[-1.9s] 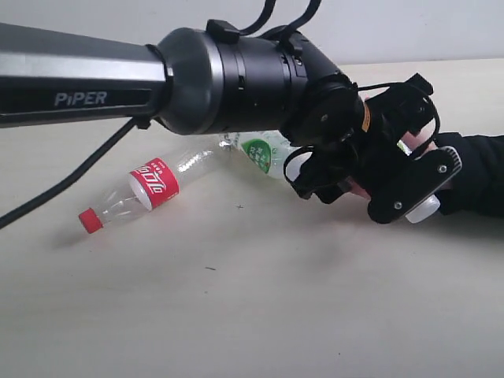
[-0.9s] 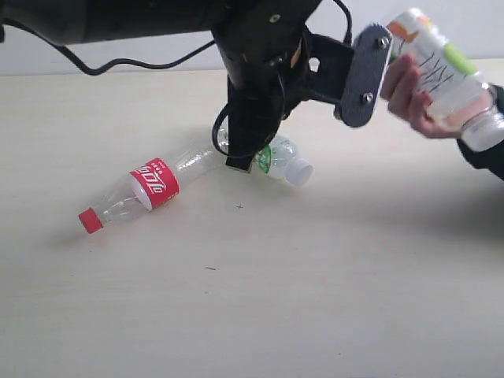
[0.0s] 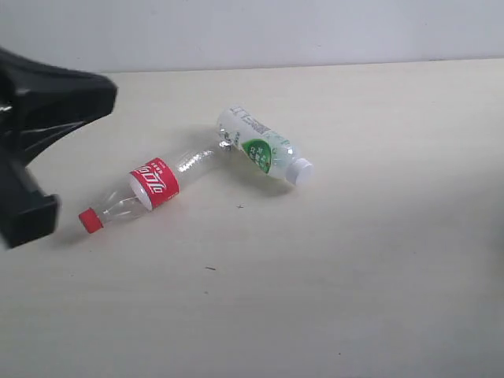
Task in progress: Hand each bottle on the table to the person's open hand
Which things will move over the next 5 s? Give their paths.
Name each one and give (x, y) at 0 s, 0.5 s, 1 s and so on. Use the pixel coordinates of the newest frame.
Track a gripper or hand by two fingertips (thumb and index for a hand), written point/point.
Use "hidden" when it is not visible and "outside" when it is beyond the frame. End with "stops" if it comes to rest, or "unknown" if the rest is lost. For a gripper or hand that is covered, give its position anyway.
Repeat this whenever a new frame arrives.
person's hand: outside outside outside outside outside outside (359, 94)/(307, 138) (366, 94)/(306, 135) (368, 92)/(308, 136) stops
robot's left gripper: (129, 102)/(130, 102) (8, 125)/(8, 126) outside outside stops
robot's right gripper: outside outside outside outside outside outside outside outside outside outside (351, 56)/(353, 55)

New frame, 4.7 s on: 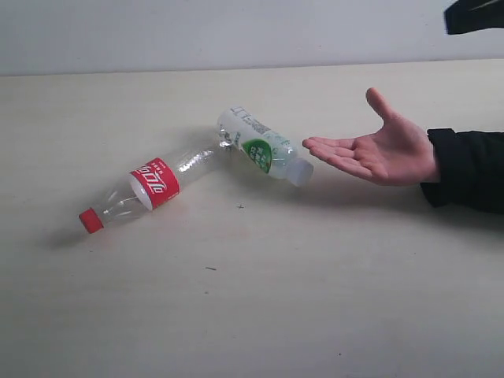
clear cola bottle with red label: (158, 183) (158, 183) (158, 183) (158, 183) (158, 183) (150, 176) (141, 169) (129, 145) (181, 96) (237, 95) (381, 83)
robot's right gripper: (439, 25)/(439, 25) (325, 86)/(336, 80) (282, 117)/(315, 97) (254, 136)/(286, 113) (204, 159)/(192, 113) (192, 185)/(171, 141) (187, 192)/(173, 160) (136, 160)/(133, 123) (169, 115)/(193, 80) (216, 124)/(252, 98) (344, 96)/(388, 78)

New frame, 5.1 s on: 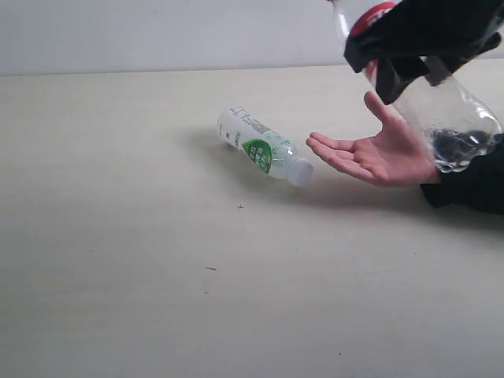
clear cola bottle with red label: (414, 80) (402, 103) (389, 126) (382, 139) (382, 138) (381, 140) (382, 141) (395, 110) hidden hidden hidden
person's hand: (368, 94)/(311, 135) (369, 94)/(313, 133) (370, 94)/(315, 132) (370, 94)/(318, 130) (371, 94)/(322, 128) (372, 94)/(328, 124) (373, 93)/(328, 120) (394, 55)/(346, 87) outside outside outside
robot's right gripper: (373, 97)/(420, 81) (374, 155)/(417, 143) (361, 163)/(400, 154) (355, 158)/(397, 149) (343, 159)/(407, 146) (351, 163)/(415, 148) (347, 136)/(413, 121) (405, 43)/(442, 37) (488, 71)/(489, 71) outside outside

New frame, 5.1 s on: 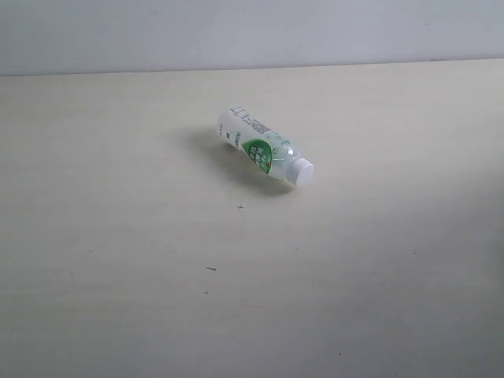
person's hand: outside outside outside outside (452, 14)/(407, 20) (371, 81)/(310, 121) (361, 95)/(305, 133) (361, 96)/(305, 136) stops
robot's right gripper: outside outside outside outside outside outside outside (304, 45)/(307, 44) (265, 136)/(304, 113) (235, 143)/(272, 110) (238, 161)/(275, 125)

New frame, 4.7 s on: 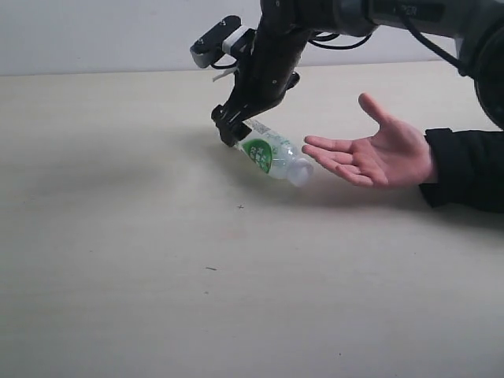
white bottle with green leaf label: (263, 146) (261, 139) (263, 83) (358, 59) (368, 91) (379, 123) (387, 151) (385, 158) (382, 159) stops
person's hand: (362, 96)/(306, 139) (362, 97)/(306, 140) (360, 100)/(305, 138) (358, 103)/(305, 140) (360, 104)/(306, 140) (361, 105)/(306, 141) (363, 106)/(307, 142) (367, 108)/(309, 141) (369, 108)/(313, 136) (370, 107)/(316, 132) (371, 106)/(317, 130)
robot's right gripper: (228, 144)/(267, 108) (238, 165)/(275, 130) (223, 70)/(257, 54) (332, 96)/(380, 76) (418, 111)/(474, 97) (373, 154)/(421, 148) (348, 166)/(390, 160) (351, 177)/(392, 170) (343, 176)/(396, 167) (340, 176)/(397, 167) (354, 115)/(418, 104)

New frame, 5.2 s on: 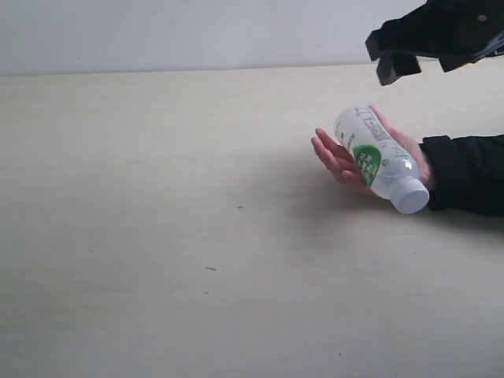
white bottle with green leaf label: (380, 158) (379, 157) (395, 124) hidden hidden hidden hidden hidden hidden hidden hidden
person's hand: (371, 106)/(317, 130) (375, 101)/(319, 130) (391, 67)/(338, 92) outside outside outside outside outside outside outside outside
robot's right gripper: (381, 80)/(439, 69) (492, 99)/(492, 99) outside outside outside outside outside stops

